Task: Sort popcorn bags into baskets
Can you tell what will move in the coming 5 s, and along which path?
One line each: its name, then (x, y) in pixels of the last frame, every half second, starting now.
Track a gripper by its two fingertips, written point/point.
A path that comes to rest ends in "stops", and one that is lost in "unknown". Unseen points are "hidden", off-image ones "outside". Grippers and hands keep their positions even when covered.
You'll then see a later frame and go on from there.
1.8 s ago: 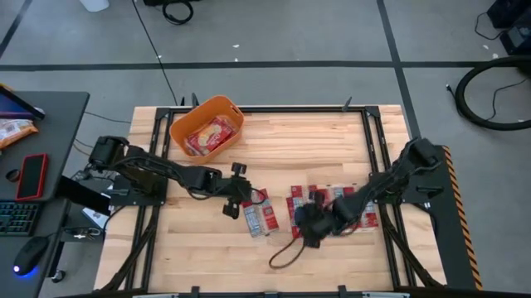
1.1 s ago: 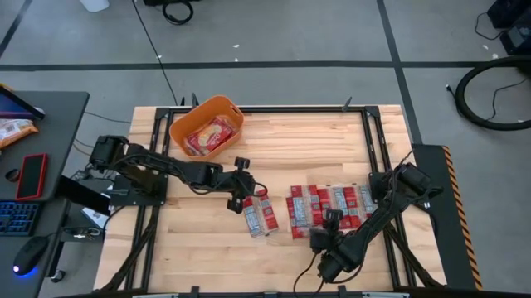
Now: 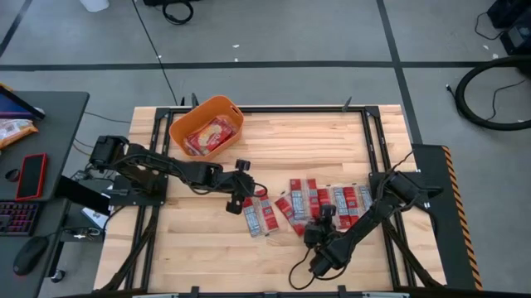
red popcorn bag: (304, 199) (300, 204) (292, 201) (285, 199) (261, 172) (230, 147) (217, 139) (212, 136) stops
robot's left gripper: (255, 185)/(253, 192) (272, 194)/(268, 207) (281, 198)/(277, 212) (280, 196)/(279, 201) (260, 178)/(260, 180) (227, 142)/(228, 143) (205, 126)/(206, 127) (205, 123)/(206, 129) (244, 141)/(243, 150) (270, 181)/(267, 189) (287, 208)/(282, 218)
robot's right gripper: (317, 218)/(317, 218) (315, 217)/(315, 217) (303, 209)/(303, 209) (294, 209)/(294, 207) (303, 198)/(306, 190) (307, 203)/(310, 196) (306, 203)/(309, 196) (304, 204)/(307, 197) (300, 216)/(302, 208) (314, 217)/(316, 210) (333, 204)/(336, 197)

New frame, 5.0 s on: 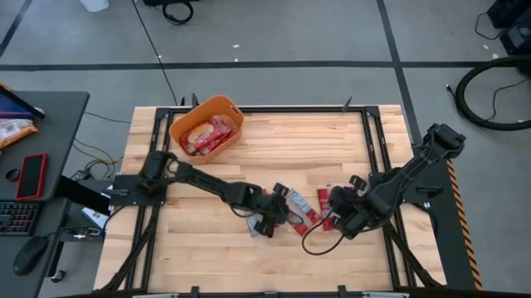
red popcorn bag: (297, 212) (294, 210) (288, 206) (290, 196) (290, 199) (291, 201) (291, 200) (281, 192) (255, 163) (228, 134) (214, 130)
robot's left gripper: (287, 208)/(282, 218) (286, 210)/(284, 214) (280, 204)/(280, 205) (278, 197)/(278, 197) (279, 197)/(279, 198) (280, 199)/(278, 205) (282, 185)/(278, 199) (275, 191)/(274, 193) (248, 163)/(248, 165) (218, 132)/(218, 133) (204, 129)/(205, 130)
robot's right gripper: (333, 204)/(336, 197) (320, 212)/(323, 205) (303, 223)/(304, 215) (299, 214)/(301, 200) (298, 207)/(299, 198) (298, 204)/(298, 202) (291, 201)/(291, 199) (287, 202)/(288, 197) (300, 201)/(304, 188) (298, 208)/(301, 195) (297, 209)/(300, 196)

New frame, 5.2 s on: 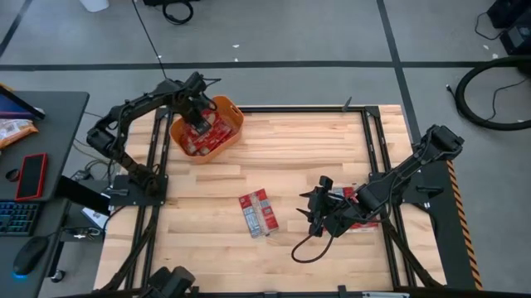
red popcorn bag: (259, 213) (259, 213) (259, 213) (259, 213) (259, 213) (259, 213) (260, 212) (260, 211) (262, 208) (267, 204) (267, 204)
robot's left gripper: (198, 124)/(202, 128) (200, 109)/(205, 117) (199, 119)/(203, 125) (220, 133)/(220, 140) (244, 173)/(241, 181) (252, 204)/(247, 212) (252, 209)/(244, 215) (247, 210)/(247, 210) (251, 207)/(251, 207) (255, 207)/(255, 207) (259, 204)/(257, 208)
robot's right gripper: (297, 209)/(300, 196) (296, 209)/(299, 196) (296, 209)/(299, 196) (297, 209)/(300, 196) (297, 208)/(300, 196) (297, 208)/(300, 196) (297, 209)/(301, 196) (297, 209)/(300, 197) (285, 224)/(285, 210) (275, 220)/(275, 209) (273, 209)/(273, 208)

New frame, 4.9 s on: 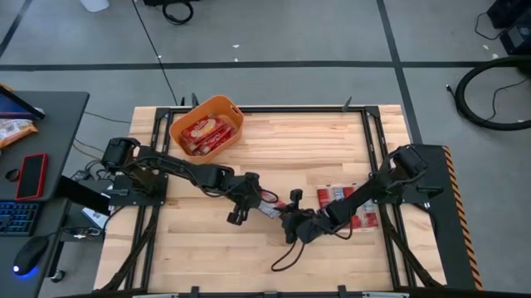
red popcorn bag: (266, 204) (270, 204) (258, 189) (247, 173) (219, 134) (211, 128) (207, 129) (204, 130) stops
red popcorn bag: (334, 209) (334, 209) (334, 209) (334, 209) (334, 209) (334, 209) (334, 209) (334, 209) (334, 209) (334, 209) (315, 211)
red popcorn bag: (360, 207) (360, 207) (360, 207) (360, 207) (360, 207) (360, 207) (360, 207) (360, 207) (360, 207) (360, 207) (341, 207)
robot's left gripper: (257, 205)/(257, 208) (263, 196)/(260, 207) (258, 197)/(256, 201) (243, 176)/(243, 177) (219, 135)/(220, 136) (204, 119)/(205, 120) (198, 123)/(200, 124) (192, 112)/(197, 119) (225, 131)/(226, 140) (244, 152)/(243, 162) (244, 161)/(242, 171)
robot's right gripper: (273, 211)/(274, 208) (269, 207)/(270, 204) (266, 207)/(267, 203) (274, 204)/(278, 193) (276, 205)/(280, 194) (276, 205)/(280, 194) (276, 205)/(280, 194) (278, 206)/(281, 195) (294, 216)/(296, 205) (341, 212)/(344, 202) (349, 218)/(351, 210)

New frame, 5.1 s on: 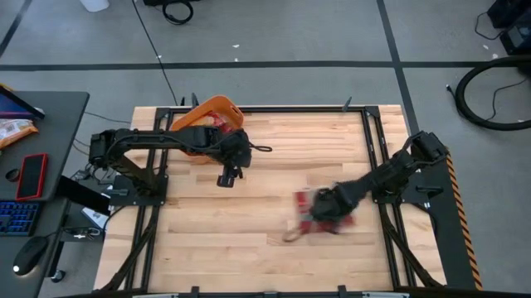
red popcorn bag: (311, 212) (250, 214) (250, 214) (250, 214) (239, 184) (229, 154) (218, 124) stops
red popcorn bag: (336, 207) (304, 192) stops
robot's left gripper: (244, 163)/(242, 173) (238, 189)/(233, 198) (241, 206)/(234, 212) (242, 205)/(235, 210) (239, 204)/(238, 205) (228, 178)/(228, 178) (211, 128)/(211, 129) (199, 124)/(199, 124) (192, 126)/(193, 126) (187, 117)/(190, 119) (212, 125)/(214, 130)
robot's right gripper: (332, 216)/(334, 208) (296, 206)/(296, 198) (302, 203)/(304, 194) (301, 204)/(303, 196) (301, 205)/(302, 197) (300, 207)/(302, 198) (298, 207)/(300, 198) (296, 208)/(298, 199) stops

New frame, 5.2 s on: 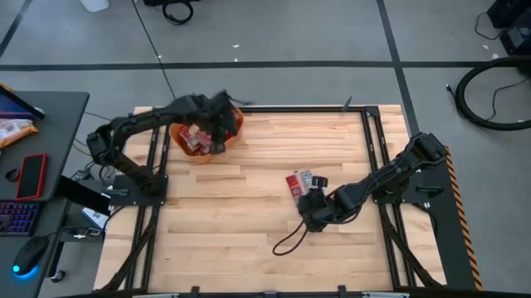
red popcorn bag: (304, 192) (304, 192) (293, 190) (280, 192) (272, 195) (269, 196) (270, 197) (272, 198) (274, 200) stops
robot's left gripper: (224, 133)/(225, 138) (245, 156)/(243, 164) (241, 182)/(237, 190) (250, 191)/(246, 199) (250, 195)/(246, 204) (259, 195)/(259, 204) (257, 198)/(256, 205) (256, 203)/(256, 203) (261, 201)/(261, 201) (263, 202)/(263, 202) (265, 207)/(265, 207)
robot's right gripper: (303, 206)/(304, 197) (324, 198)/(326, 190) (289, 209)/(289, 201) (303, 182)/(305, 175) (279, 195)/(280, 187) (292, 187)/(294, 179) (287, 201)/(288, 192) (280, 209)/(279, 201) (276, 212)/(275, 204) (274, 214)/(274, 207) (275, 208)/(276, 201)

